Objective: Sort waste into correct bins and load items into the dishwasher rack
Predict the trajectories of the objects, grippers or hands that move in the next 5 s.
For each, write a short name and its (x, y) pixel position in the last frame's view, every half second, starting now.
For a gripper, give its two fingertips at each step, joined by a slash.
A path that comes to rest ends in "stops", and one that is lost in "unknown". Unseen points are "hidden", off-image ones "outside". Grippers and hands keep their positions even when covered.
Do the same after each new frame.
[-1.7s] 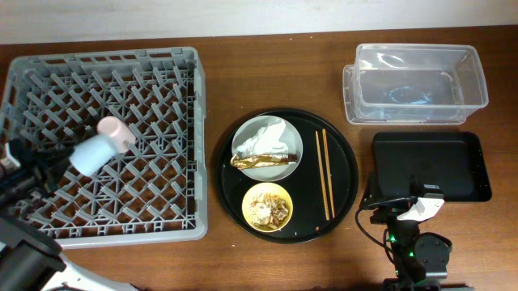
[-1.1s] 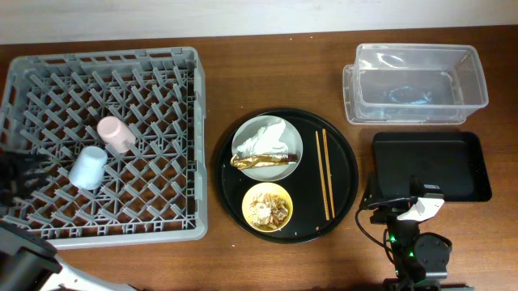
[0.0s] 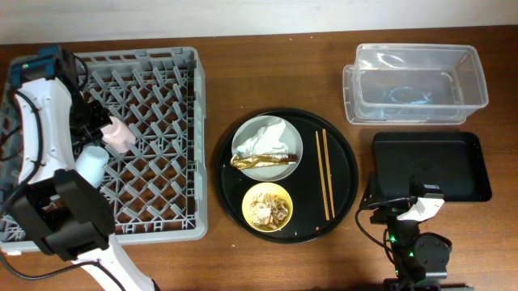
robot's left gripper: (98, 143)/(98, 143) (97, 156)/(97, 156) (68, 159)/(68, 159) (87, 146)/(87, 146) (82, 153)/(82, 153) (80, 151)/(80, 151) (90, 155)/(90, 155) (66, 170)/(66, 170) (61, 148)/(61, 148) (143, 118)/(163, 101) (217, 133)/(253, 120)

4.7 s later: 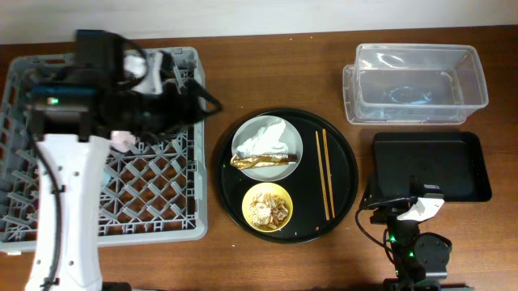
robot's left gripper: (186, 125)/(219, 106) (220, 137)/(255, 121) (242, 148)/(268, 118) (229, 145)/(260, 117) (218, 140)/(258, 122) (232, 144)/(278, 139) (226, 143)/(272, 137) (221, 132)/(267, 127) (225, 123)/(270, 122) (82, 132)/(124, 103) (48, 153)/(86, 117)
robot's right gripper: (372, 173)/(410, 176) (372, 173)/(411, 176) (372, 173)/(410, 176) (372, 173)/(410, 176) (372, 173)/(410, 176) (372, 173)/(411, 176) (372, 173)/(410, 176) (372, 173)/(411, 176) (372, 173)/(410, 176) (372, 173)/(410, 176) (354, 179)/(382, 167)

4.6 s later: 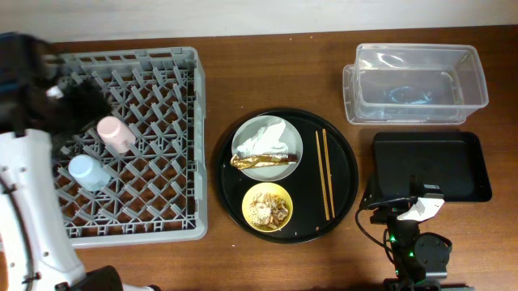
crumpled white napkin: (264, 141) (264, 141) (264, 141) (264, 141) (264, 142) (264, 142) (295, 123) (334, 99) (373, 75) (407, 85) (420, 92)
robot's left gripper: (63, 142)/(102, 108) (48, 153)/(86, 117) stops
robot's right gripper: (372, 173)/(410, 176) (346, 188)/(364, 173) (398, 145)/(408, 143) (277, 113)/(321, 109) (244, 130)/(276, 127) (251, 133)/(274, 134) (261, 138)/(265, 139) (288, 108)/(288, 108) (368, 66)/(368, 66) (409, 36)/(439, 64) (304, 77)/(340, 86)

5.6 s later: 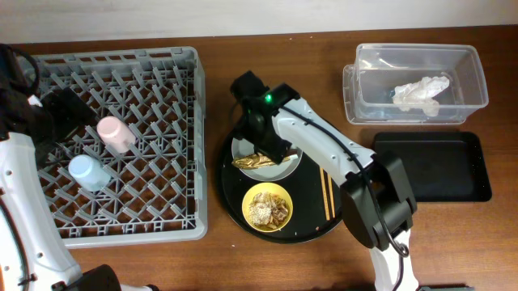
gold foil wrapper: (265, 158) (265, 157) (283, 140) (380, 73) (402, 90) stops
robot's left gripper: (48, 153)/(86, 117) (48, 153)/(86, 117) (49, 153)/(86, 117) (48, 153)/(86, 117) (48, 153)/(86, 117) (48, 153)/(86, 117) (48, 153)/(86, 117) (48, 153)/(86, 117) (49, 153)/(86, 117) (48, 153)/(86, 117) (92, 142)/(121, 106)
robot's right gripper: (244, 138)/(273, 156) (255, 148)/(274, 165) (272, 137)/(273, 137) (392, 66)/(394, 72) (381, 46)/(401, 78) (344, 121)/(383, 133) (306, 169)/(342, 165) (310, 178)/(336, 176) (306, 155)/(344, 153) (401, 83)/(442, 102) (429, 85)/(469, 108)

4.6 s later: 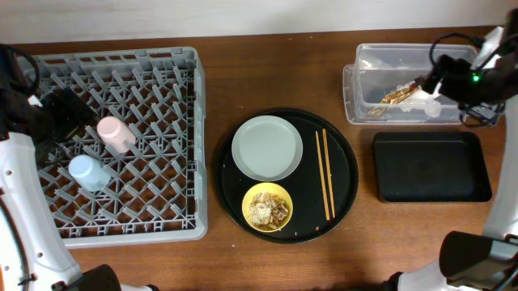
wooden chopstick: (322, 175) (322, 175) (322, 175) (322, 175) (322, 175) (321, 175) hidden hidden (176, 87) (179, 90) (183, 92)
robot's left gripper: (48, 153)/(86, 117) (127, 134)/(156, 102) (286, 133)/(330, 138) (319, 161)/(345, 164) (313, 174)/(327, 173) (320, 175)/(320, 175) (323, 168)/(323, 168) (271, 113)/(271, 113) (181, 86)/(181, 86) (180, 82)/(180, 82) (181, 93)/(183, 93)

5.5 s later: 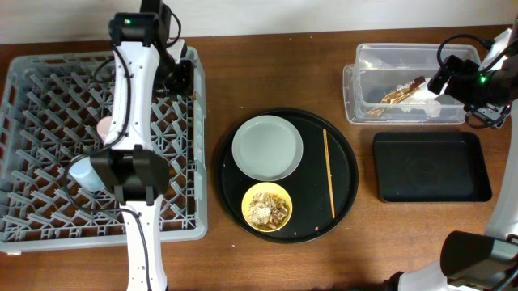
wooden chopstick: (329, 173) (329, 173) (329, 173) (328, 171) (325, 161) (322, 151) (255, 99) (181, 75) (175, 87) (181, 100) (185, 108)
robot's left gripper: (180, 94)/(188, 94) (259, 80)/(272, 77) (324, 135)/(343, 136) (329, 159)/(343, 160) (323, 166)/(335, 167) (327, 166)/(327, 166) (268, 75)/(268, 75) (171, 64)/(171, 64) (185, 78)/(185, 78) (180, 89)/(182, 89) (179, 95)/(190, 93)

